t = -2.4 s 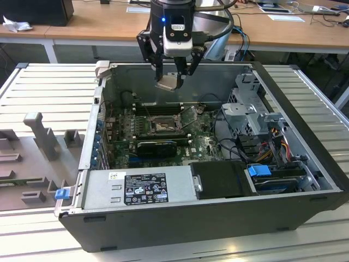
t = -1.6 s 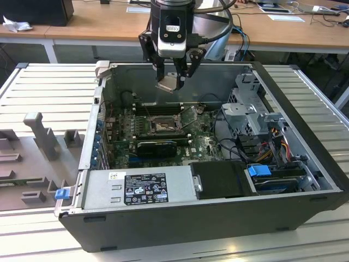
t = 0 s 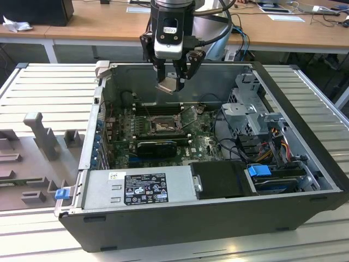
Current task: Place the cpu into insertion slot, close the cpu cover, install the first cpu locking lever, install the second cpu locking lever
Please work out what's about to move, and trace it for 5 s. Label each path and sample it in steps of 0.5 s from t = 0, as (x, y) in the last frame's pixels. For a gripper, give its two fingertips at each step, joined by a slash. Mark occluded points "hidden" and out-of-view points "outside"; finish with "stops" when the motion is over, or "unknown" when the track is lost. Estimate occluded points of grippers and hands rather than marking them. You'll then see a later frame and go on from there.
silver CPU chip: (169, 85) (169, 85) (169, 85) (170, 86) (171, 87) (171, 88) (171, 90) (172, 91) (172, 92) (173, 94) (173, 95)
gripper: (178, 90)/(163, 82) (178, 90)/(163, 82) (178, 90)/(163, 82) (178, 91)/(164, 82) (178, 92)/(166, 83) (178, 94)/(166, 84) (177, 96)/(167, 86) (177, 98)/(169, 87) (176, 99)/(170, 88) (176, 100)/(171, 89) (175, 102)/(172, 90)

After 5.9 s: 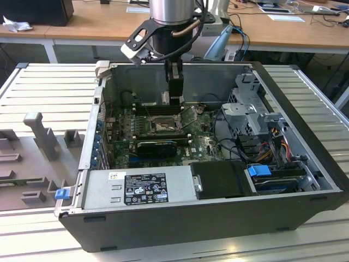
silver CPU chip: (173, 98) (172, 101) (172, 103) (171, 106) (171, 108) (170, 111) (170, 114) (170, 116) (169, 118) (168, 119) (167, 120)
gripper: (174, 105)/(173, 93) (174, 108)/(172, 96) (173, 111)/(171, 99) (173, 114)/(171, 102) (173, 115)/(171, 104) (172, 118)/(170, 107) (172, 121)/(170, 109) (172, 123)/(170, 111) (171, 125)/(170, 113) (170, 125)/(169, 113) (167, 124)/(166, 113)

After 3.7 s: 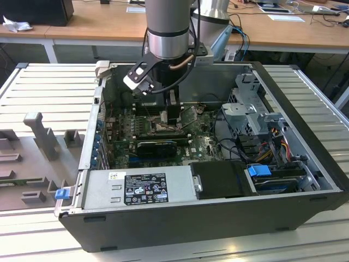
silver CPU chip: (170, 117) (168, 118) (167, 120) (166, 121) (165, 122) stops
gripper: (172, 124)/(170, 113) (171, 125)/(169, 113) (169, 124)/(168, 113) (167, 125)/(166, 114) (166, 129)/(165, 118) (166, 130)/(165, 119) (166, 131)/(164, 120) (166, 131)/(164, 120) (166, 131)/(164, 118) (166, 129)/(164, 117) (165, 125)/(165, 121)

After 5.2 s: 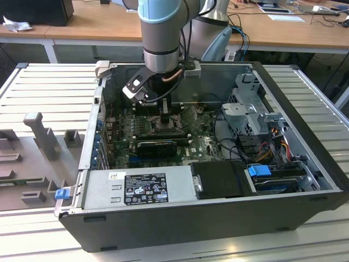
gripper: (165, 123)/(165, 123) (165, 122)/(165, 122) (165, 121)/(165, 121) (167, 121)/(167, 121) (167, 121)/(167, 121) (167, 120)/(167, 120) (167, 120)/(167, 120) (167, 120)/(167, 119) (167, 119)/(167, 119) (168, 119)/(168, 119) (169, 115)/(169, 115)

